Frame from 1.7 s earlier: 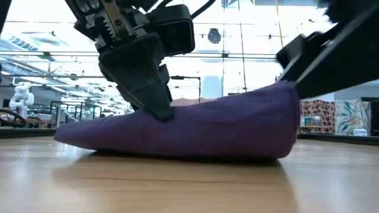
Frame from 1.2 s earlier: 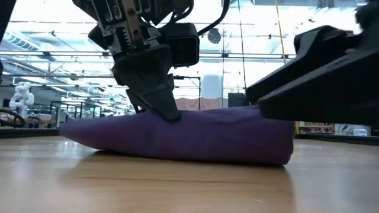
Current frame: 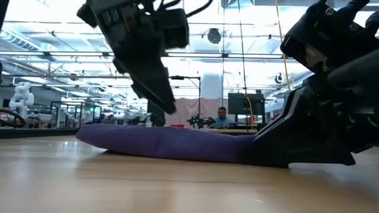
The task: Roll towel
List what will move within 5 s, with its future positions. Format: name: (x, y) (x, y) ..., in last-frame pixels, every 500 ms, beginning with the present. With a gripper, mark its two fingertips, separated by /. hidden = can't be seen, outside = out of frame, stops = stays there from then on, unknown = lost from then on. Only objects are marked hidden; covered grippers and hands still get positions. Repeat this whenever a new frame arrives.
purple towel: (181, 144) (182, 145) (182, 146) (185, 146) (187, 148) (187, 150) (187, 149) (187, 144) (191, 138) (193, 137) (186, 140)
robot's left gripper: (171, 112)/(169, 102) (121, 101)/(106, 108) (106, 128)/(89, 142) (114, 148)/(106, 153) (62, 146)/(60, 146) (78, 141)/(77, 141) (92, 148)/(85, 144) (124, 75)/(100, 65) (119, 113)/(94, 134) (117, 146)/(102, 159) (77, 139)/(75, 138)
robot's right gripper: (245, 164)/(245, 160) (245, 164)/(246, 162) (245, 166)/(246, 163) (248, 170)/(248, 167) (312, 155)/(287, 140) (300, 160)/(275, 141) (267, 168)/(266, 167) (265, 160)/(265, 160) (257, 141)/(257, 142) (256, 136)/(256, 138) (296, 145)/(284, 154)

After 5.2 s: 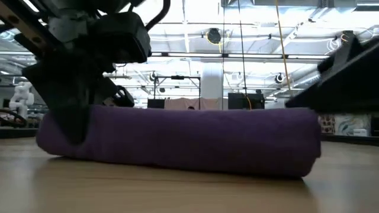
purple towel: (184, 140) (181, 141) (176, 143) (169, 145) (152, 147) (150, 150) (151, 153) (152, 149) (152, 144) (143, 147) (133, 151)
robot's left gripper: (75, 142)/(73, 141) (75, 143)/(73, 142) (72, 156)/(71, 155) (82, 161)/(71, 157) (27, 150)/outside (57, 62)/outside (60, 151)/outside (40, 160)/(37, 161) (45, 146)/(40, 146) (46, 155)/(43, 155) (47, 154)/(43, 154)
robot's right gripper: (323, 96)/(290, 111) (245, 129)/(237, 109) (240, 153)/(239, 135) (226, 173)/(227, 171) (232, 196)/(232, 195) (226, 210)/(226, 210) (222, 209)/(222, 209) (239, 159)/(239, 161) (262, 88)/(240, 86) (205, 135)/(209, 104) (194, 184)/(201, 163)

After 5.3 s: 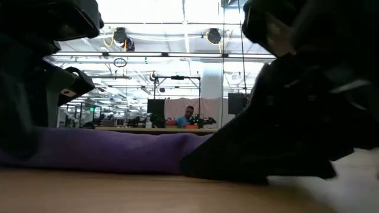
purple towel: (127, 153) (126, 155) (126, 148) (132, 144) (139, 144) (144, 144) (149, 144) (151, 144) (151, 144) (158, 146) (160, 146)
robot's left gripper: (42, 154)/(24, 154) (34, 99)/outside (27, 100)/outside (34, 130)/outside outside (15, 122)/(12, 121) (39, 121)/(37, 120) (76, 123)/(75, 123) (90, 125)/(88, 124) (110, 107)/(87, 93) (87, 120)/(64, 132)
robot's right gripper: (194, 184)/(201, 175) (188, 186)/(190, 186) (178, 167)/(181, 171) (170, 162)/(175, 169) (182, 174)/(188, 182) (252, 112)/(236, 116) (250, 97)/(229, 87) (213, 129)/(213, 110) (218, 169)/(222, 147) (221, 175)/(229, 157) (220, 174)/(229, 159)

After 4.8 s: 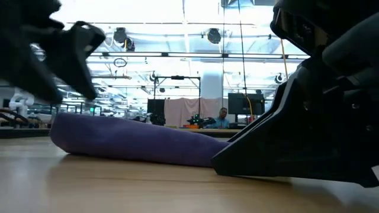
purple towel: (160, 146) (161, 146) (163, 147) (165, 148) (161, 146) (159, 144) (160, 144) (163, 145) (168, 146) (174, 148) (163, 148)
robot's left gripper: (94, 97)/(61, 100) (92, 116)/(69, 133) (99, 125)/(70, 147) (96, 152)/(81, 162) (61, 146)/(59, 146) (58, 143)/(54, 141) (69, 132)/(66, 130) (76, 150)/(58, 143) (67, 96)/(4, 79) (53, 120)/outside (42, 153)/(35, 155)
robot's right gripper: (220, 173)/(229, 158) (220, 175)/(230, 160) (221, 176)/(230, 161) (224, 177)/(231, 160) (296, 88)/(267, 81) (257, 144)/(250, 123) (226, 174)/(229, 161) (227, 187)/(227, 186) (263, 209)/(262, 208) (256, 202)/(256, 202) (225, 183)/(226, 183)

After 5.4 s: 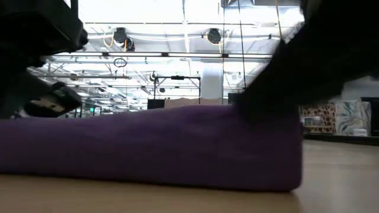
purple towel: (151, 148) (153, 147) (155, 148) (157, 150) (159, 149) (163, 150) (171, 149) (181, 145) (184, 141) (181, 137) (179, 138)
robot's left gripper: outside outside outside (69, 144)/(45, 129) (77, 85)/(23, 77) (67, 129)/(10, 156) (84, 149)/(53, 166) (77, 143)/(74, 144) (68, 139)/(63, 135) (71, 123)/(70, 121) (70, 124)/(70, 122)
robot's right gripper: (243, 117)/(237, 126) (293, 50)/(248, 72) (228, 125)/(226, 116) (237, 177)/(238, 159) (238, 178)/(239, 161) (238, 176)/(239, 163) (244, 187)/(240, 169) (269, 143)/(254, 131) (278, 143)/(265, 140) (269, 126)/(254, 111) (241, 93)/(242, 95)

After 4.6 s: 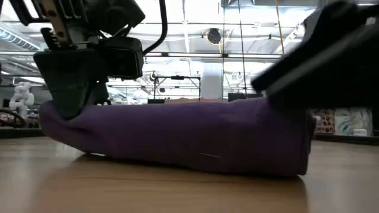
purple towel: (181, 136) (179, 139) (175, 148) (188, 144) (197, 149) (181, 139) (165, 130) (149, 142) (138, 143) (133, 143) (126, 142)
robot's left gripper: (70, 123)/(69, 121) (71, 129)/(70, 127) (78, 147)/(75, 141) (90, 97)/(71, 72) (119, 109)/(97, 123) (121, 148)/(108, 154) (48, 118)/(45, 116) (44, 134)/(42, 132) (32, 133)/(30, 131) (32, 134)/(28, 129) (21, 143)/(4, 129)
robot's right gripper: (271, 104)/(255, 91) (237, 100)/(238, 102) (223, 150)/(226, 150) (234, 136)/(234, 137) (233, 152)/(233, 153) (235, 152)/(236, 152) (297, 33)/(266, 55) (238, 129)/(240, 123) (238, 141)/(234, 113) (218, 163)/(224, 149) (216, 161)/(217, 161)

